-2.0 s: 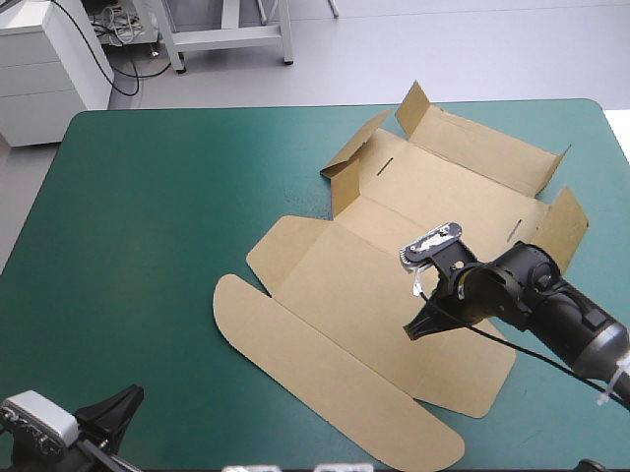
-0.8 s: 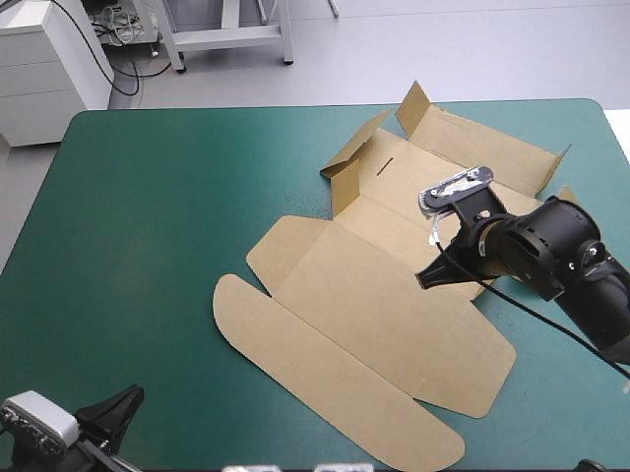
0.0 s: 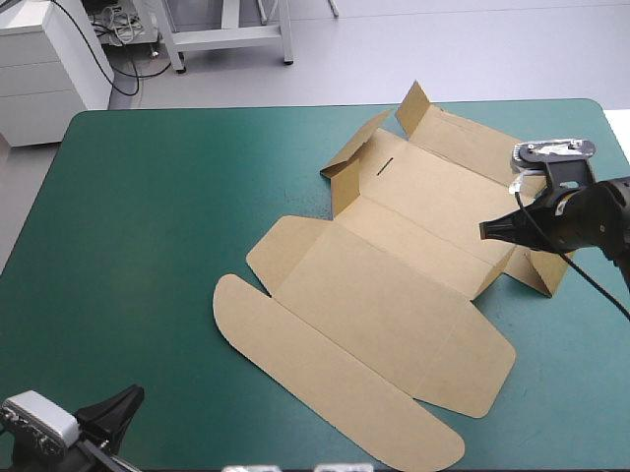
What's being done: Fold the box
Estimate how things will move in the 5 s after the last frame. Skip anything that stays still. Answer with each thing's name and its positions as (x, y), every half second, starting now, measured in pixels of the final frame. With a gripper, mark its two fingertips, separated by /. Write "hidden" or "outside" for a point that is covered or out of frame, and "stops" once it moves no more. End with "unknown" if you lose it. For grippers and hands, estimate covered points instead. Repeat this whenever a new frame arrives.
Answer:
brown cardboard box: (401, 275) (401, 275) (401, 275) (401, 275) (401, 275) (401, 275) (401, 275) (403, 281) (408, 299) (392, 296) (363, 305)
right gripper: (525, 238)/(532, 237) (530, 245)/(558, 245) (520, 242)/(554, 247) (511, 243)/(546, 251) (502, 246)/(535, 256) (495, 253)/(526, 265) (489, 262)/(517, 274) (497, 270)/(505, 273) (497, 266)/(503, 266) (456, 226)/(461, 224) (409, 219)/(412, 216)

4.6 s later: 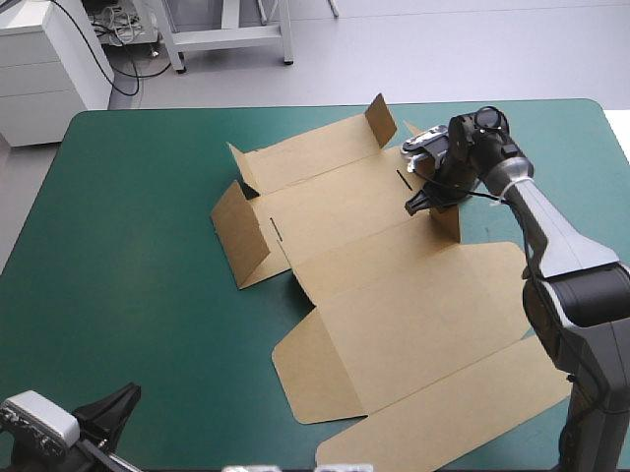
brown cardboard box: (385, 293) (354, 310) (324, 328) (306, 338) (311, 335) (316, 333) stops
left gripper: (132, 383)/(140, 388) (132, 383)/(140, 388) (132, 383)/(140, 388) (132, 383)/(140, 388) (132, 383)/(140, 388) (132, 383)/(140, 388) (132, 383)/(140, 388) (130, 383)/(141, 390) (124, 380)/(154, 398) (129, 359)/(166, 377) (135, 292)/(171, 308)
right gripper: (440, 211)/(445, 208) (396, 222)/(399, 218) (351, 233)/(353, 228) (322, 231)/(325, 225) (323, 205)/(330, 194) (324, 179)/(335, 164) (384, 223)/(405, 200) (479, 321)/(508, 293) (485, 370)/(491, 364) stops

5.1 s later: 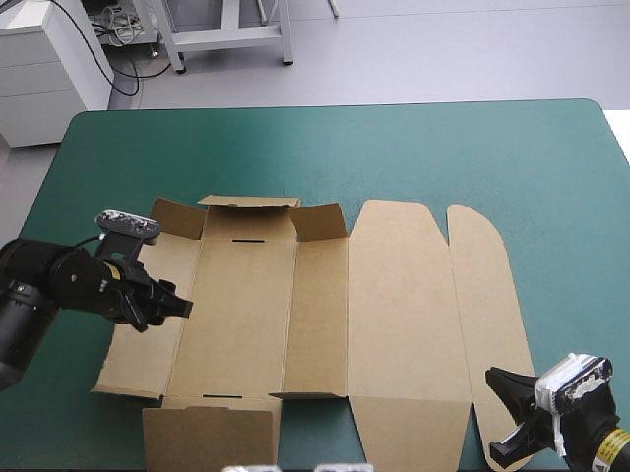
brown cardboard box: (319, 331) (319, 331) (319, 331) (319, 331) (319, 331) (317, 329) (313, 326) (303, 316) (325, 316) (337, 327) (339, 335)
left gripper: (138, 273)/(172, 289) (88, 288)/(115, 291) (95, 322)/(123, 322) (116, 340)/(139, 338) (148, 332)/(160, 330) (160, 326)/(165, 324) (157, 318)/(162, 316) (170, 262)/(174, 261) (223, 209)/(226, 212) (282, 205)/(284, 210) (314, 210)/(315, 217)

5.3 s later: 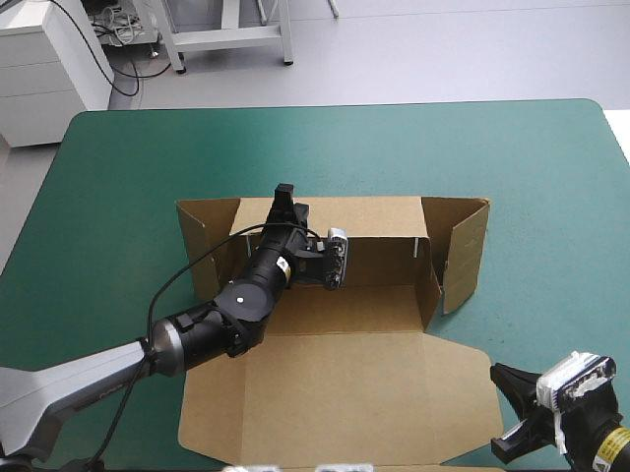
left gripper: (301, 206)/(302, 213) (303, 211)/(304, 217) (304, 215)/(305, 221) (304, 216)/(305, 222) (304, 216)/(305, 222) (304, 216)/(305, 222) (304, 216)/(305, 222) (305, 217)/(306, 222) stops
right gripper: (491, 371)/(497, 364) (494, 366)/(515, 354) (496, 361)/(533, 345) (513, 295)/(557, 283) (504, 205)/(551, 197) (477, 161)/(517, 157) (458, 174)/(491, 172) (450, 211)/(475, 204) (447, 265)/(458, 253) (441, 299)/(441, 285) (426, 290)/(433, 282)

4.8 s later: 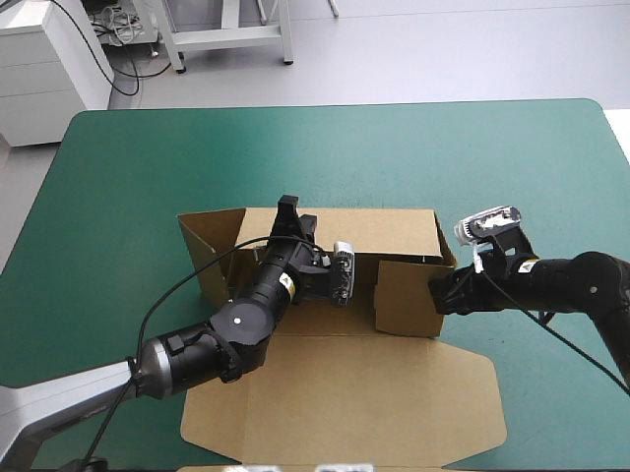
brown cardboard box: (336, 339) (335, 340) (331, 341) (328, 342) (326, 340) (328, 336) (328, 335) (350, 332) (354, 323) (357, 314) (360, 317)
left gripper: (308, 217)/(309, 223) (311, 218)/(312, 224) (313, 221)/(313, 235) (315, 225)/(315, 246) (318, 231)/(318, 265) (328, 273)/(333, 305) (316, 282)/(321, 318) (221, 185)/(263, 251) (166, 201)/(211, 225) (130, 320)/(153, 332) (105, 374)/(114, 379)
right gripper: (431, 289)/(430, 281) (417, 293)/(440, 284) (414, 288)/(434, 280) (412, 282)/(427, 277) (412, 274)/(422, 271) (411, 268)/(421, 265) (411, 264)/(420, 261) (431, 252)/(440, 250) (441, 224)/(450, 223) (431, 209)/(440, 208) (428, 207)/(440, 206)

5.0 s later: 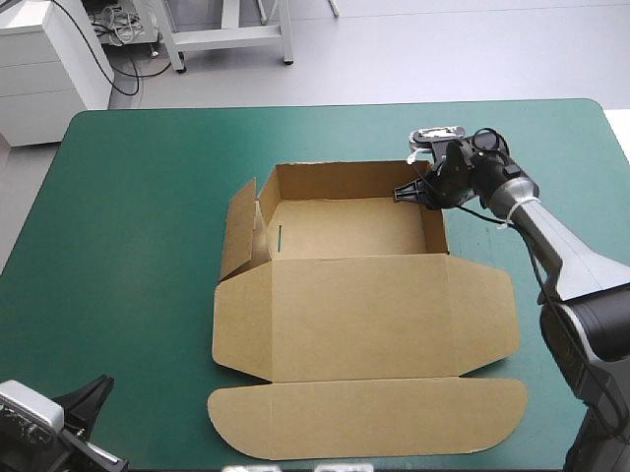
brown cardboard box: (360, 318) (360, 318) (360, 318) (360, 318) (363, 320) (372, 278) (389, 250) (392, 245) (390, 247) (390, 251) (390, 254)
left gripper: (104, 376)/(113, 381) (104, 376)/(113, 381) (105, 376)/(113, 381) (106, 376)/(114, 381) (106, 377)/(114, 382) (106, 377)/(114, 382) (92, 371)/(129, 389) (95, 362)/(142, 387) (108, 303)/(158, 324) (108, 246)/(156, 255) (98, 214)/(143, 218)
right gripper: (428, 207)/(440, 206) (430, 171)/(458, 169) (431, 187)/(461, 187) (427, 223)/(451, 220) (430, 231)/(442, 230) (459, 201)/(467, 200) (491, 182)/(499, 181) (499, 183)/(507, 182) (497, 184)/(505, 183) stops

